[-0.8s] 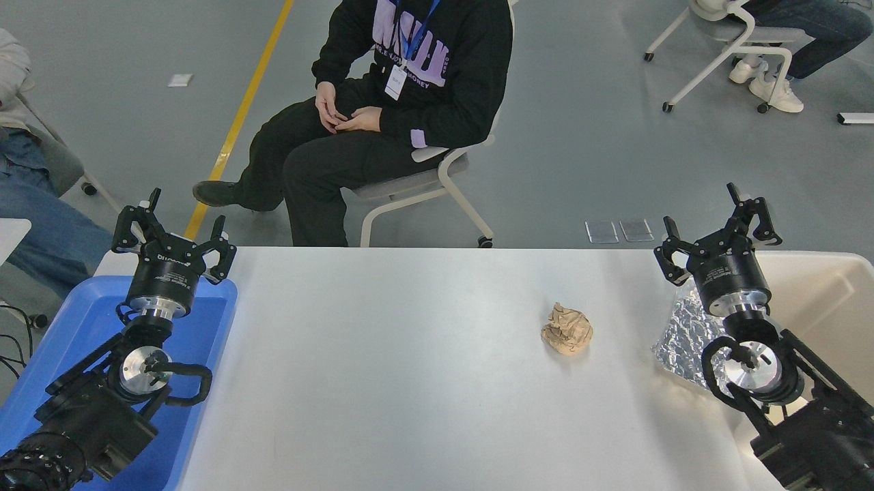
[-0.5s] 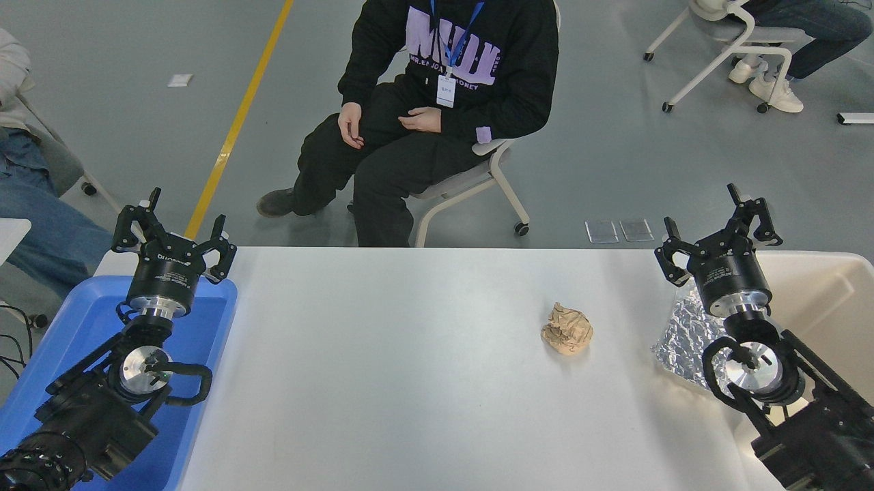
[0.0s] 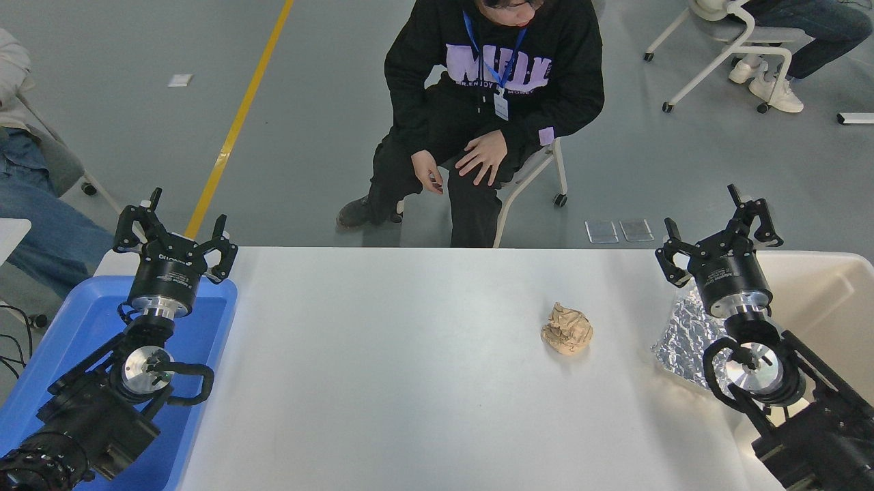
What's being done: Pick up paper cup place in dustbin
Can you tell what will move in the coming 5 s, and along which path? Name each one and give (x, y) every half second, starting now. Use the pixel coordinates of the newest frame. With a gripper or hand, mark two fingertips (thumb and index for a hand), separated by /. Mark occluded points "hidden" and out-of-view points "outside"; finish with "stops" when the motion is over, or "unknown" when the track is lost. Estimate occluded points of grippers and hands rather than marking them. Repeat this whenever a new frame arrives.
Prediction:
left hand: (440, 181)/(441, 194) (452, 192)/(449, 207) (496, 196)/(491, 207) (541, 210)/(538, 219) (573, 217)/(566, 225) (602, 224)/(592, 232) (615, 231)/(607, 241) (627, 238)/(618, 247) (654, 244)/(645, 253) (681, 237)/(674, 250) (677, 225)/(669, 240)
right hand: (466, 147)/(456, 166) (487, 169)/(480, 189) (510, 186)/(505, 206) (558, 203)/(561, 224) (599, 212)/(603, 230) (635, 221)/(640, 236) (647, 227)/(652, 245) (660, 240)/(668, 255) (691, 247)/(698, 261) (691, 242)/(697, 256) (679, 217)/(668, 236)
robot's right gripper: (725, 192)/(668, 222) (721, 200)/(667, 231) (705, 207)/(681, 256) (734, 221)/(760, 267) (750, 226)/(814, 250) (770, 185)/(851, 195) (832, 184)/outside (864, 199)/outside (827, 342)/outside (797, 400)/(869, 441) (801, 412)/(868, 453)

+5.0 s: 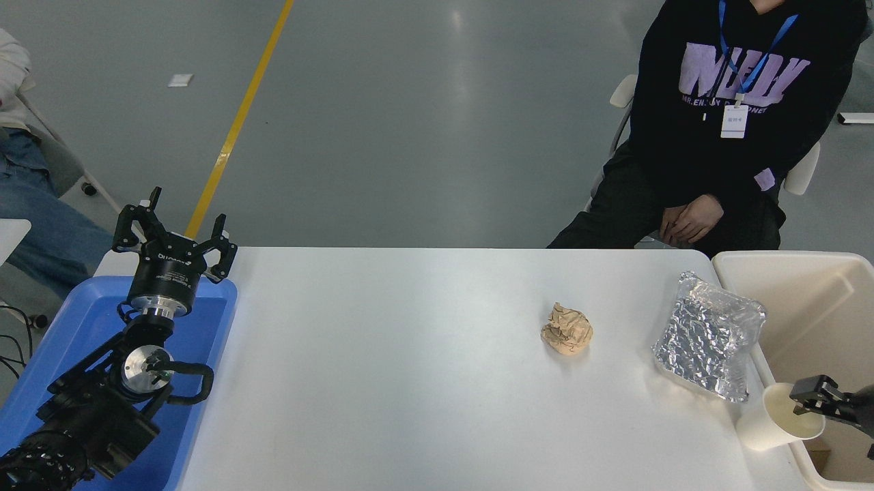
white paper cup: (781, 417) (786, 415) (789, 411) (782, 376) (844, 290) hidden hidden (866, 351) (850, 367) (828, 391) hidden
left hand: (677, 225)/(669, 240) (683, 224)/(674, 239) (692, 221)/(681, 237) (727, 222)/(716, 239) stops
right hand: (679, 217)/(668, 236) (683, 219)/(671, 238) (689, 221)/(677, 240) (724, 226)/(712, 243) stops
robot's right gripper: (801, 412)/(867, 453) (825, 433)/(825, 433) (820, 428)/(820, 428) (813, 390)/(813, 390) outside outside outside outside outside outside outside

